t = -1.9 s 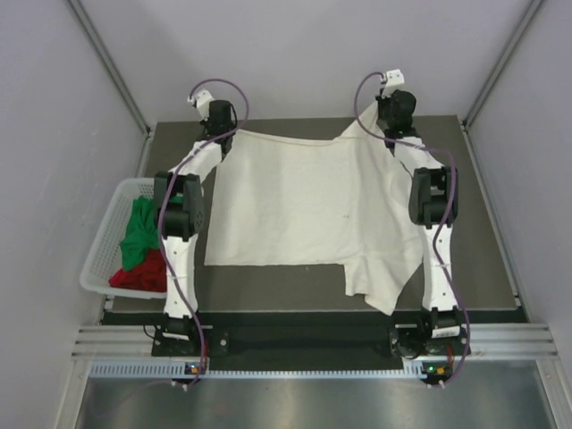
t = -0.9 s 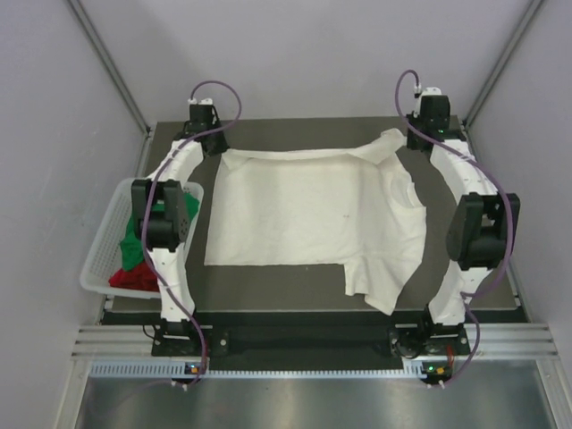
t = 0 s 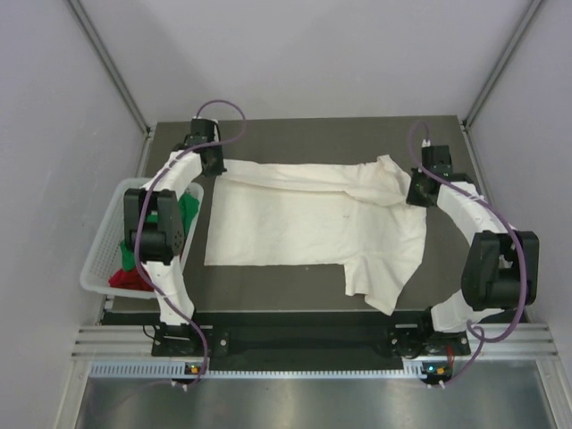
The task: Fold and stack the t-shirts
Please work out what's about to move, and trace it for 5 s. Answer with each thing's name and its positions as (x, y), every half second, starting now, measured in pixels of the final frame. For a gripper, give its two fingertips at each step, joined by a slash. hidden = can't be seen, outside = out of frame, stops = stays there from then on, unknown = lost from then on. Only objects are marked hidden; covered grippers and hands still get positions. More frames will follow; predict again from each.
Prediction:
white t-shirt: (323, 220) (323, 221) (324, 222) (324, 223) (324, 223) (324, 223) (324, 223) (332, 217) stops
robot's left gripper: (219, 174)/(219, 174) (220, 187)/(220, 187) (218, 194)/(218, 194) (217, 200)/(217, 200) (229, 186)/(242, 185) (245, 184)/(257, 182) (242, 178)/(254, 175) (245, 175)/(256, 170) stops
robot's right gripper: (413, 202)/(413, 202) (415, 208)/(415, 208) (417, 214)/(418, 214) (413, 210)/(415, 211) (409, 186)/(421, 191) (406, 180)/(418, 183) (408, 179)/(410, 179) (421, 164)/(424, 165) (399, 138)/(412, 138) (376, 149)/(385, 145) (384, 152)/(385, 151)

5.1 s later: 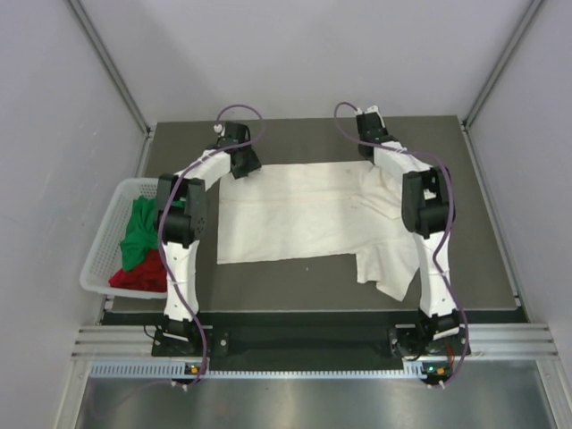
robot's right gripper: (391, 151)/(391, 151) (405, 138)/(411, 138) (379, 147)/(389, 144) (379, 163)/(387, 159) (399, 163)/(399, 163) (420, 164)/(420, 164) (415, 155)/(421, 158) (388, 140)/(399, 137) (413, 150)/(414, 149) (423, 157)/(423, 158) (427, 147)/(428, 149)

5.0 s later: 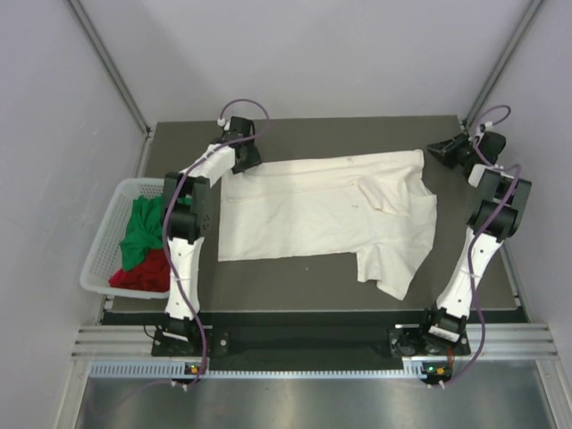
white t-shirt: (335, 211) (335, 211) (335, 211) (335, 211) (335, 211) (335, 211) (335, 211) (335, 211) (335, 211) (334, 202) (335, 196)
robot's left gripper: (243, 171)/(256, 166) (241, 166)/(256, 161) (234, 189)/(248, 185) (222, 199)/(234, 194) (226, 203)/(238, 198) (227, 203)/(237, 199) (230, 200)/(230, 200) (229, 192)/(229, 192) (227, 164)/(227, 164) (223, 141)/(223, 141) (231, 127)/(231, 127)
robot's right gripper: (428, 147)/(428, 149) (432, 146)/(437, 153) (410, 161)/(418, 165) (407, 202)/(413, 205) (408, 204)/(414, 208) (407, 211)/(412, 214) (410, 212)/(410, 212) (410, 210)/(411, 210) (412, 169)/(412, 169) (418, 121)/(418, 121) (415, 101)/(415, 101)

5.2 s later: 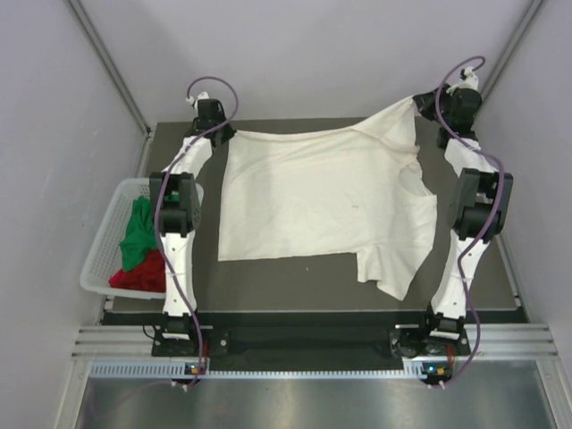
white t-shirt: (335, 195) (335, 195) (335, 199) (335, 204) (335, 207) stops
robot's left gripper: (231, 132)/(231, 132) (226, 135)/(226, 135) (225, 147)/(225, 147) (222, 160)/(222, 160) (221, 171)/(221, 171) (221, 181)/(221, 181) (221, 186)/(221, 186) (220, 187)/(222, 186) (226, 174)/(234, 170) (248, 179)/(256, 175) (244, 178)/(252, 174)
robot's right gripper: (415, 97)/(415, 97) (411, 97)/(412, 98) (412, 117)/(412, 117) (422, 130)/(423, 130) (425, 149)/(425, 149) (425, 162)/(425, 162) (427, 162)/(427, 162) (424, 175)/(425, 175) (421, 176)/(431, 181) (419, 168)/(431, 173) (434, 178)/(434, 178)

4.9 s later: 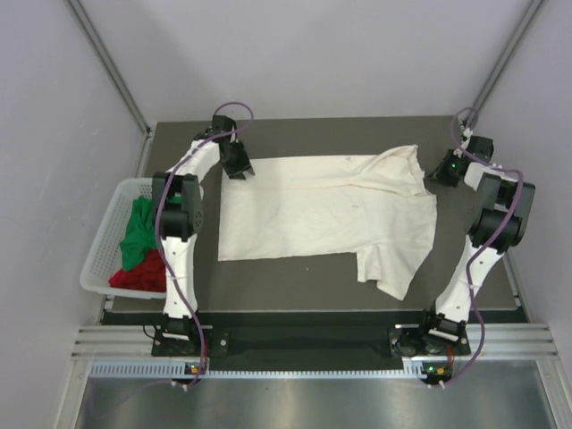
robot's left gripper: (244, 178)/(252, 174) (246, 177)/(254, 172) (263, 182)/(274, 180) (254, 181)/(265, 177) (243, 181)/(254, 178) (255, 178)/(264, 174) (278, 170)/(286, 166) stops
robot's right gripper: (430, 178)/(430, 178) (442, 165)/(449, 171) (413, 177)/(420, 185) (410, 191)/(417, 201) (412, 194)/(415, 200) (411, 191)/(416, 200) (411, 192)/(417, 201) (415, 196)/(422, 208) (420, 193)/(428, 205) (415, 190)/(421, 199) (417, 192)/(417, 193)

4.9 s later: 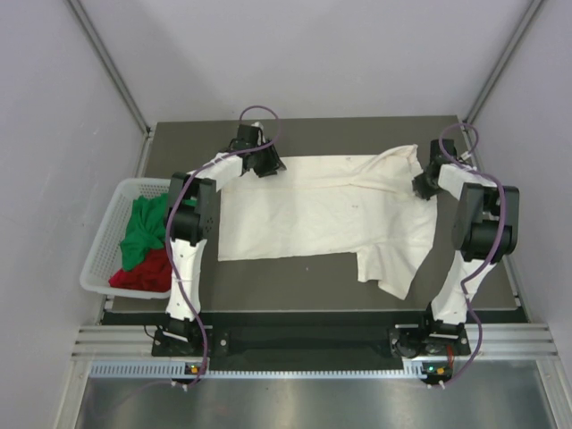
robot's left gripper: (276, 172)/(284, 168) (275, 172)/(284, 168) (275, 173)/(283, 169) (275, 171)/(283, 167) (275, 171)/(283, 167) (275, 171)/(283, 167) (275, 171)/(283, 167) (274, 171)/(282, 167) (273, 169)/(282, 165) (269, 169)/(280, 163) (257, 194)/(268, 188)
robot's right gripper: (416, 191)/(418, 194) (420, 186)/(421, 187) (424, 177)/(424, 177) (411, 203)/(411, 203) (406, 187)/(413, 195) (415, 145)/(426, 150) (414, 147)/(418, 149) (422, 155)/(422, 155) (421, 147)/(421, 150) (433, 139)/(441, 146) (362, 185)/(364, 184)

